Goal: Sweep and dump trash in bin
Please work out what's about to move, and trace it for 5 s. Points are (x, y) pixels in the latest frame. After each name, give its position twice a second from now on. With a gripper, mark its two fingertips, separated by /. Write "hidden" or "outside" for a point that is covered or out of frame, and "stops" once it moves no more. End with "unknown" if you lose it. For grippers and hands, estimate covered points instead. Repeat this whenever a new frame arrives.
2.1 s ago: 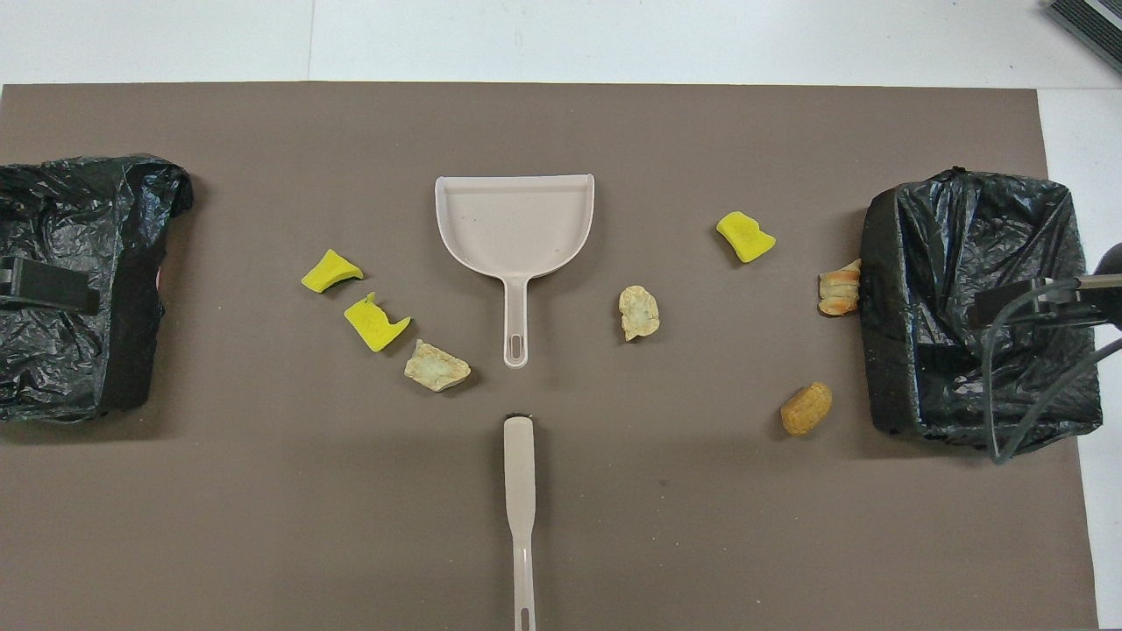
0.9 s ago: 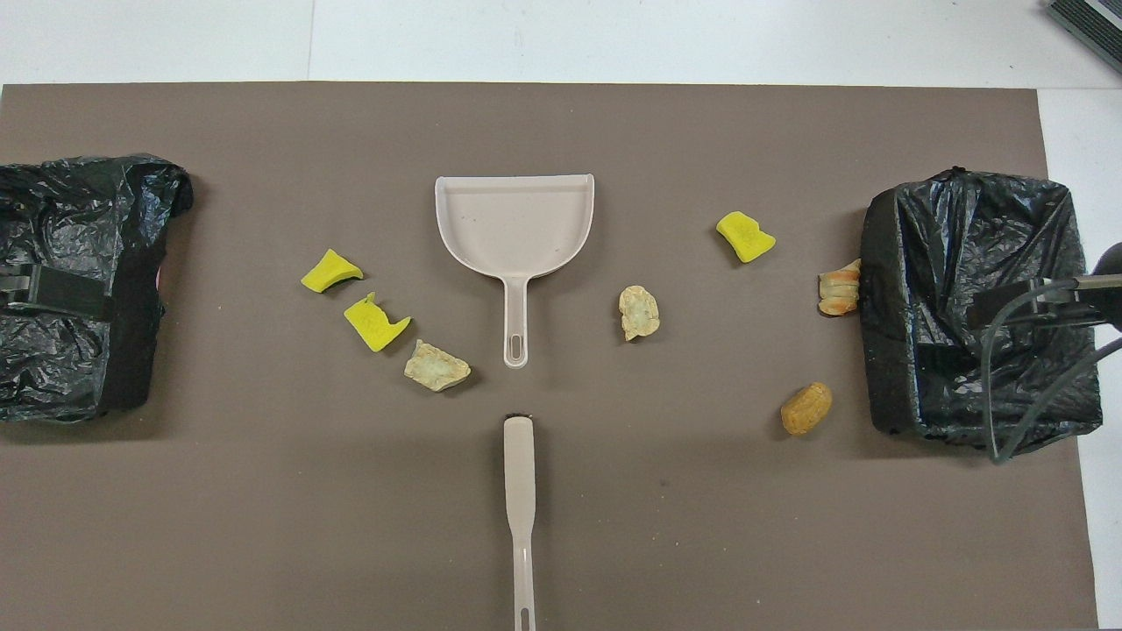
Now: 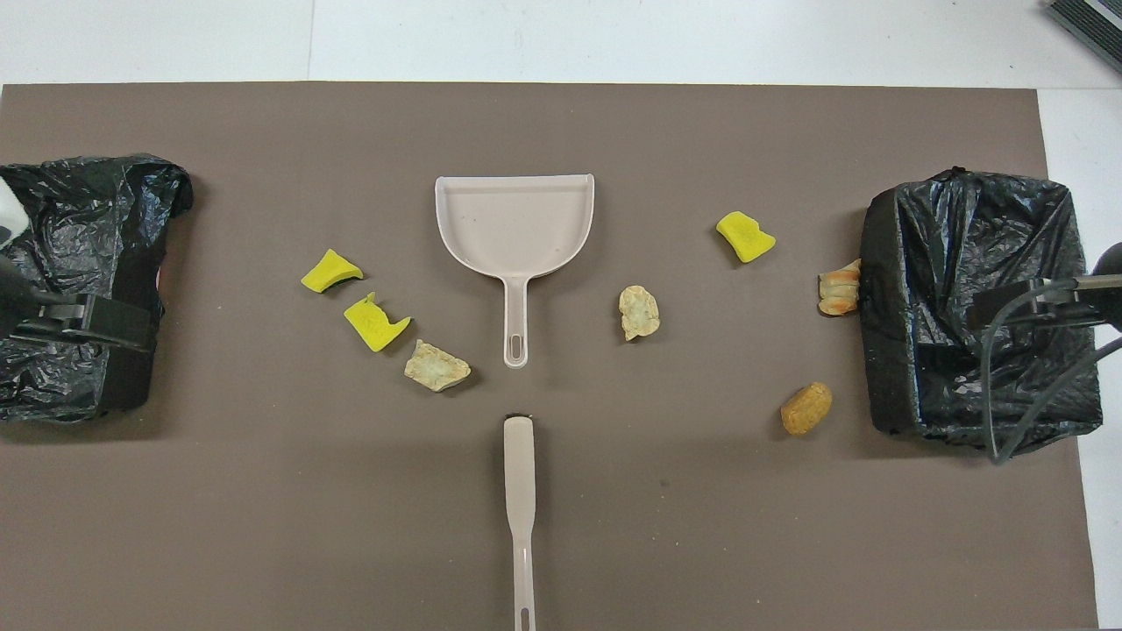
robot's left gripper: (145, 339)/(46, 335) (217, 372)/(125, 363) (313, 417)/(230, 406) (370, 470)/(291, 460) (452, 533)/(373, 528) (493, 563)/(418, 558) (533, 570)/(461, 568) (555, 577)/(486, 573) (546, 578)/(503, 575) (533, 576)/(513, 575) (512, 570)/(493, 570)
robot's right gripper: (1070, 315)/(974, 317) (1070, 315)/(974, 317) (1054, 314)/(960, 316) (947, 306)/(859, 313) (796, 306)/(713, 307) (691, 296)/(614, 291) (585, 273)/(514, 266) (536, 288)/(472, 286) (540, 307)/(492, 307) (531, 325)/(500, 326) (531, 330)/(509, 332)

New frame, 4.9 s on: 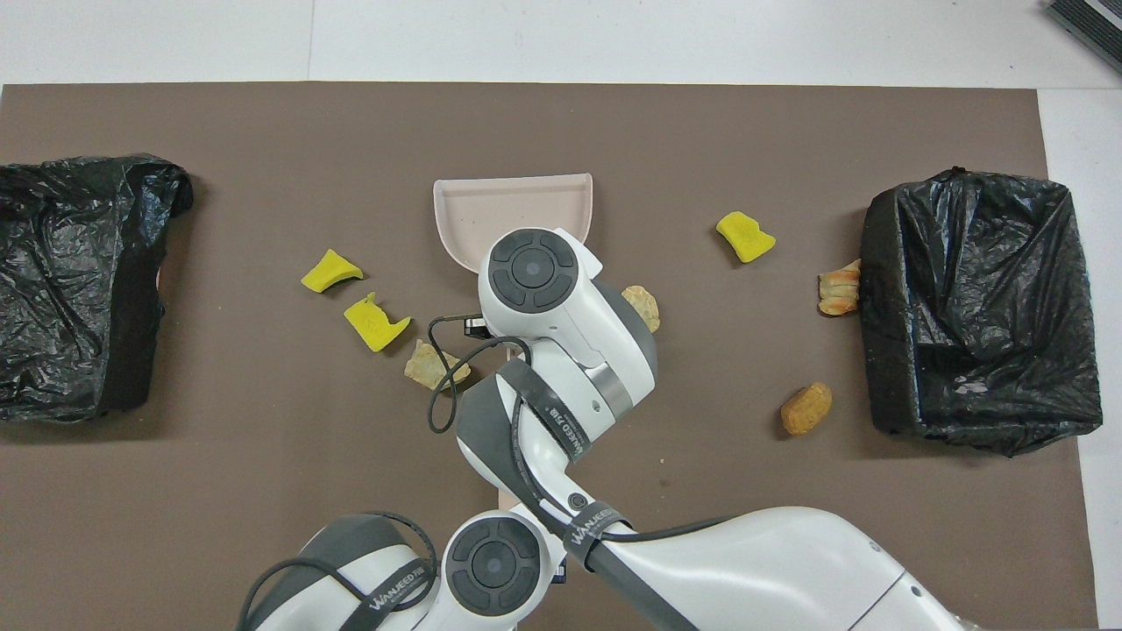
beige dustpan: (514, 242) (524, 237) (543, 203) (563, 242) (567, 323) (564, 369) (556, 375) (552, 374) stops
beige hand brush: (514, 524) (472, 512) (367, 434) (260, 358) (221, 318) (232, 329) (270, 356) (348, 391) (435, 430) (471, 429) (424, 394)
small yellow sponge piece: (330, 270) (330, 270) (330, 270) (330, 270) (330, 270) (330, 270) (352, 277) (428, 302) (479, 317) stops
notched yellow sponge piece: (375, 323) (375, 323) (375, 323) (375, 323) (375, 323) (375, 323) (389, 329) (433, 351) (518, 371) (553, 366) (556, 363)
wedge-shaped croissant piece: (437, 366) (437, 366) (437, 366) (437, 366) (437, 366) (437, 366) (441, 375) (457, 402) (505, 416) (536, 410) (542, 407)
robot's left gripper: (519, 569)/(500, 569) (483, 558)/(462, 559) (385, 487)/(363, 488) (246, 408)/(224, 405) (204, 362)/(184, 357) (220, 376)/(201, 371) (253, 398)/(235, 391) (332, 435)/(315, 428) (421, 473)/(405, 465) (483, 484)/(464, 478) (419, 444)/(399, 440)
robot's right gripper: (534, 330)/(504, 331) (537, 323)/(515, 324) (555, 300)/(531, 301) (650, 318)/(628, 331) (672, 361)/(660, 383) (669, 388)/(663, 410) (662, 385)/(657, 407) (657, 383)/(652, 406) stops

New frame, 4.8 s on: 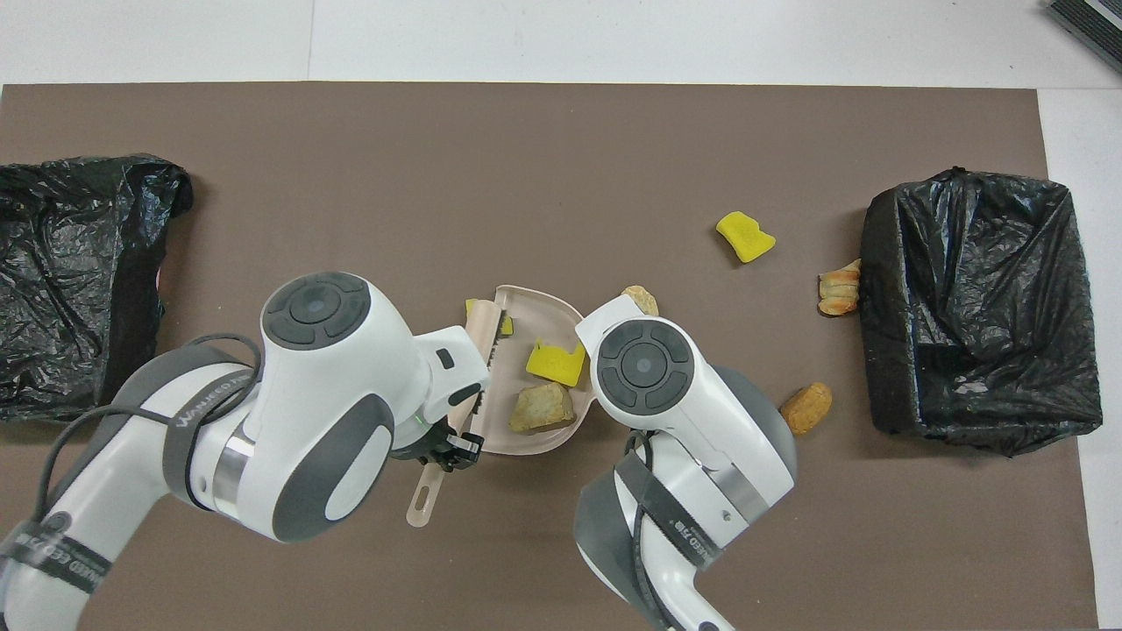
beige dustpan: (545, 373) (545, 373) (545, 373) (545, 373) (549, 372) (550, 372) (564, 358) (615, 336) (729, 305) (857, 293) (989, 306)
beige hand brush: (454, 410) (379, 370) (390, 358) (435, 381) (449, 399) (429, 397) (416, 419) (453, 491) (500, 544) stops
small yellow sponge piece: (487, 319) (487, 319) (487, 319) (506, 346) (518, 360) (516, 364) (526, 351) (575, 329) (681, 301) (809, 286) (940, 299)
notched yellow sponge piece: (556, 363) (556, 363) (556, 363) (560, 365) (566, 366) (568, 366) (582, 353) (633, 326) (743, 291) (872, 282) (1004, 295)
wedge-shaped croissant piece: (542, 407) (542, 407) (542, 407) (542, 407) (544, 408) (545, 408) (556, 396) (607, 375) (720, 345) (845, 334) (974, 348)
robot's left gripper: (449, 460)/(430, 455) (374, 420)/(355, 416) (373, 394)/(355, 387) (426, 423)/(410, 415) (439, 447)/(423, 439) (419, 443)/(401, 437) (414, 463)/(394, 461) (465, 539)/(444, 539) (514, 604)/(494, 606) (520, 614)/(501, 615) (518, 611)/(499, 613)
robot's right gripper: (652, 381)/(648, 403) (652, 381)/(648, 404) (652, 381)/(647, 404) (652, 381)/(647, 403) (654, 380)/(649, 403) (657, 380)/(652, 403) (669, 371)/(663, 394) (730, 341)/(726, 366) (860, 292)/(860, 318) (1004, 292)/(1003, 317) outside

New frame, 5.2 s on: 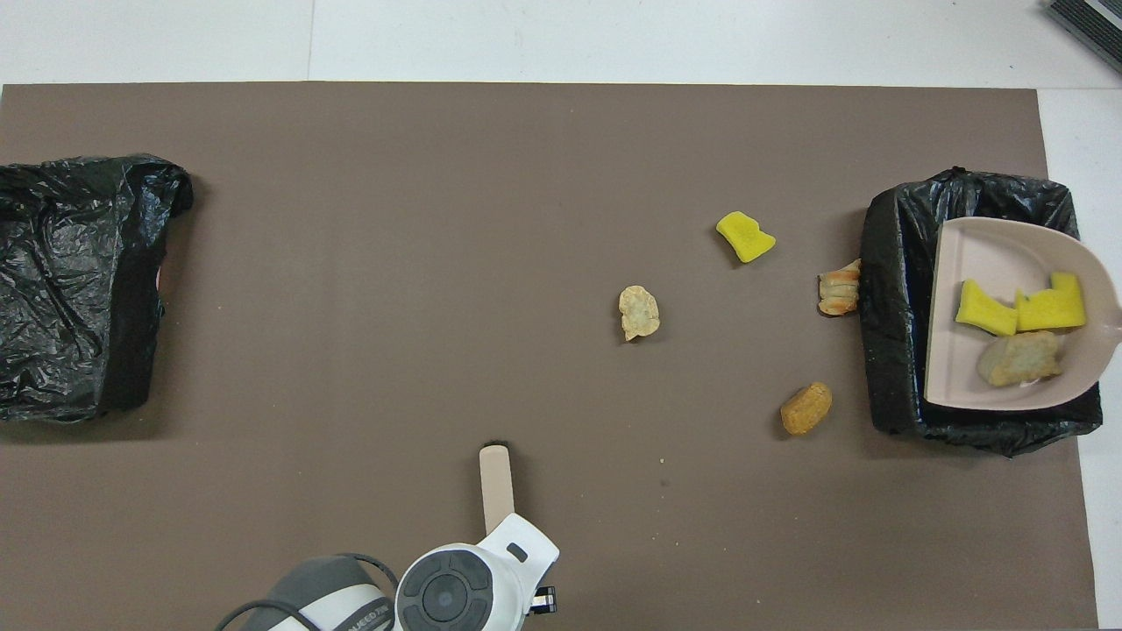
beige dustpan: (1036, 317) (1075, 322) (1089, 310) (1104, 298) (1106, 295) (1102, 297) (1044, 295) (936, 281) (808, 251) (671, 235) (568, 247)
small yellow sponge piece: (985, 310) (1022, 314) (998, 296) (1002, 307) (1002, 315) (1001, 315) hidden hidden hidden (1001, 315) (1001, 315)
notched yellow sponge piece: (1050, 305) (1089, 310) (1063, 302) (1062, 298) (1048, 306) (1040, 313) (1040, 314) (1040, 314) hidden (1040, 314) (1040, 314)
wedge-shaped croissant piece: (1020, 359) (1055, 363) (954, 379) (943, 384) (943, 386) (943, 386) (943, 386) (943, 386) hidden hidden (943, 386)
robot's left gripper: (522, 605)/(489, 610) (550, 560)/(480, 573) (482, 438)/(410, 462) (373, 354)/(294, 373) (251, 304)/(160, 308) (184, 293)/(86, 286) (139, 293)/(38, 281) (140, 313)/(41, 301) (131, 314)/(29, 302) stops
robot's right gripper: outside outside outside outside outside outside outside (1088, 333)/(1071, 358) (885, 339)/(860, 352) (724, 339)/(698, 345) (589, 349)/(564, 351)

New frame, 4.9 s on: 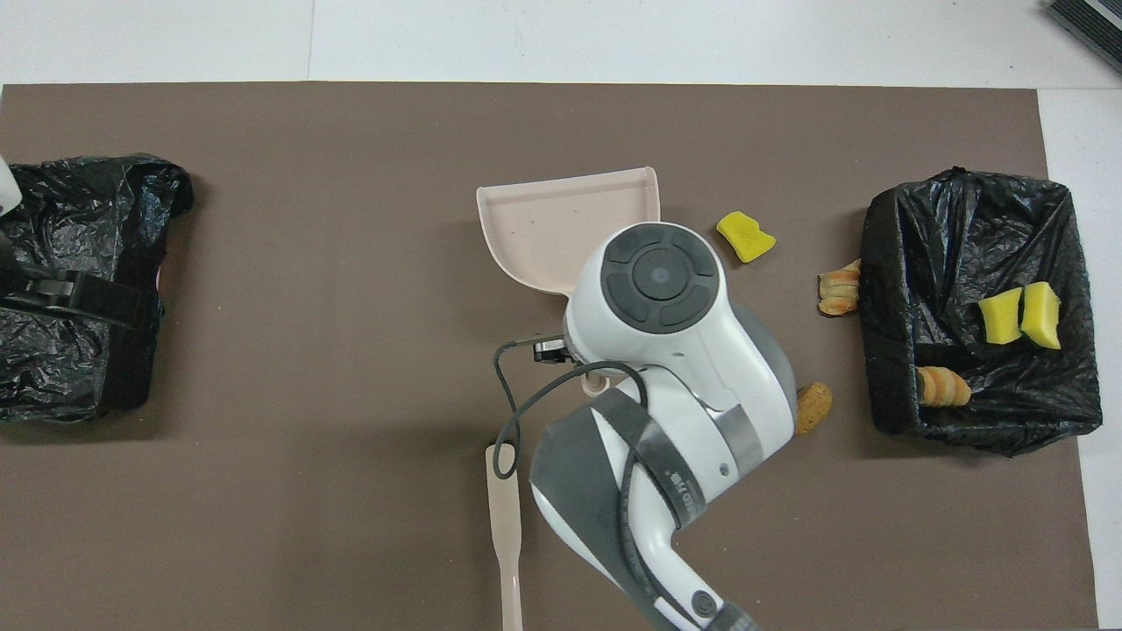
beige dustpan: (575, 247) (505, 244) stops
robot's left gripper: (130, 315)/(29, 303) (131, 315)/(29, 303) (110, 313)/(7, 304) (87, 311)/outside (142, 292)/(43, 281) (288, 281)/(202, 269) (406, 275)/(331, 263) (482, 292)/(411, 282) (522, 316)/(455, 305) (545, 335)/(481, 330) (531, 330)/(481, 327)
robot's right gripper: (601, 349)/(576, 352) (512, 339)/(489, 338) (532, 322)/(477, 320) (545, 345)/(471, 345) (542, 475)/(464, 479) (542, 548)/(466, 551) (539, 609)/(470, 609) (535, 616)/(486, 616) (533, 607)/(489, 608) (526, 599)/(489, 601) (517, 583)/(499, 583)

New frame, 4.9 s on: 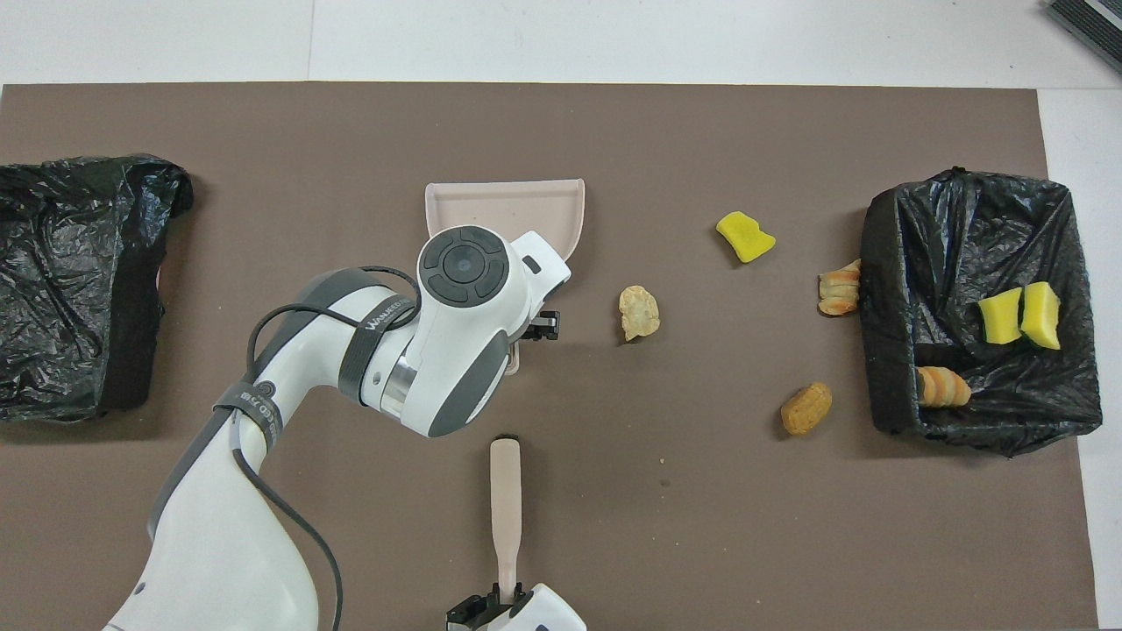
beige dustpan: (505, 247) (511, 244) (474, 208) (450, 218) (457, 274) (481, 317) (502, 320) stops
beige hand brush: (507, 543) (531, 510) (611, 478) (737, 462) (796, 486) (806, 485) (745, 448) (671, 409) (603, 379) (570, 381) (624, 368)
pale oval bread piece: (638, 312) (638, 312) (638, 312) (638, 312) (638, 312) (638, 312) (638, 312) (620, 303) (580, 288) (533, 282) (529, 289)
brown nugget: (805, 408) (805, 408) (805, 408) (805, 408) (805, 408) (789, 403) (718, 392) (641, 372) (587, 352) (559, 358) (556, 365)
robot's left gripper: (534, 331)/(480, 327) (517, 327)/(495, 325) (468, 292)/(446, 288) (386, 293)/(368, 278) (364, 323)/(353, 302) (384, 353)/(378, 331) (403, 341)/(400, 319) stops
robot's right gripper: (515, 589)/(497, 589) (532, 556)/(514, 556) (599, 527)/(579, 524) (734, 509)/(714, 501) (808, 526)/(788, 518) (817, 526)/(798, 519) (754, 479)/(736, 478) (671, 451)/(653, 449) (609, 408)/(592, 404) (559, 427)/(540, 426) (666, 397)/(647, 395)

